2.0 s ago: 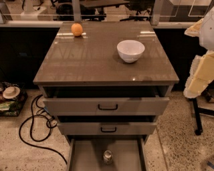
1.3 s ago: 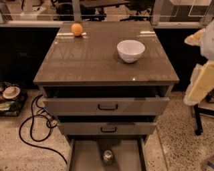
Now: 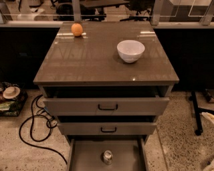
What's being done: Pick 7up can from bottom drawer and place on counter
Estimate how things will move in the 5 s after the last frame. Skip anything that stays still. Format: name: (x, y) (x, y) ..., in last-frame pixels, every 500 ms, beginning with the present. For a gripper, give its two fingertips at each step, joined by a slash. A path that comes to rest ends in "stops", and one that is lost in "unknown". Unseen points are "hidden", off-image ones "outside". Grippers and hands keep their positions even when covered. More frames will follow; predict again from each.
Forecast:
robot gripper: (202, 114)/(203, 170) (199, 114)/(197, 170) (179, 122)/(175, 170) (159, 130)/(153, 170) (146, 133)/(137, 170) (146, 133)/(136, 170) (144, 135)/(135, 170) (144, 143)/(136, 170) (139, 147)/(132, 170) (136, 146)/(129, 170) (128, 144)/(124, 170)

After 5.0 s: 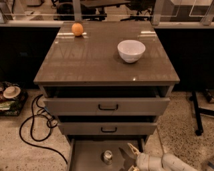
robot gripper: (128, 144)/(124, 170) (122, 143)/(119, 170) (118, 144)/(116, 170) (115, 144)/(112, 170) (113, 143)/(109, 170) (111, 143)/(106, 170) (108, 146)/(103, 169) (105, 150)/(102, 163) stops

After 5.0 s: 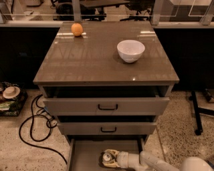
7up can: (107, 158) (112, 158) (114, 157) (115, 157) (116, 157) (116, 156) (114, 153) (119, 145) (123, 138) (127, 131) (132, 127)
robot gripper: (105, 151)/(103, 163) (109, 150)/(107, 162) (113, 149)/(109, 162) (115, 148)/(109, 161) (116, 148)/(110, 161) (117, 147)/(109, 160) (115, 143)/(106, 156) (122, 136)/(111, 146) (127, 128)/(115, 138) (131, 121)/(119, 130) (135, 116)/(123, 124)

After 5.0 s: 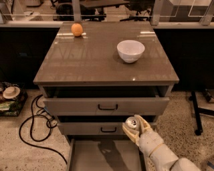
7up can: (132, 127) (142, 120) (152, 111) (155, 101) (158, 90) (164, 80) (169, 68) (172, 63) (175, 57) (155, 60) (129, 62)
robot gripper: (135, 116)/(123, 124) (146, 108)/(134, 115) (158, 98)/(144, 104) (161, 87)/(147, 95) (164, 76)/(149, 85) (169, 65)/(153, 74) (175, 50)/(156, 61) (178, 45)/(159, 55) (181, 39)/(162, 49) (161, 42)/(142, 51) (134, 46)/(117, 54)

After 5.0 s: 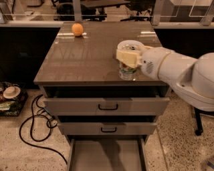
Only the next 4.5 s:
7up can: (129, 62) (108, 61) (92, 59) (80, 58) (71, 55) (66, 53) stops
robot gripper: (134, 46)/(117, 54) (111, 45)/(96, 53) (94, 44)/(80, 53) (81, 43)/(68, 52) (72, 40)/(60, 50) (66, 38)/(54, 48) (66, 37)/(55, 47) (65, 37)/(54, 48) (64, 37)/(53, 48) (66, 35)/(49, 51)

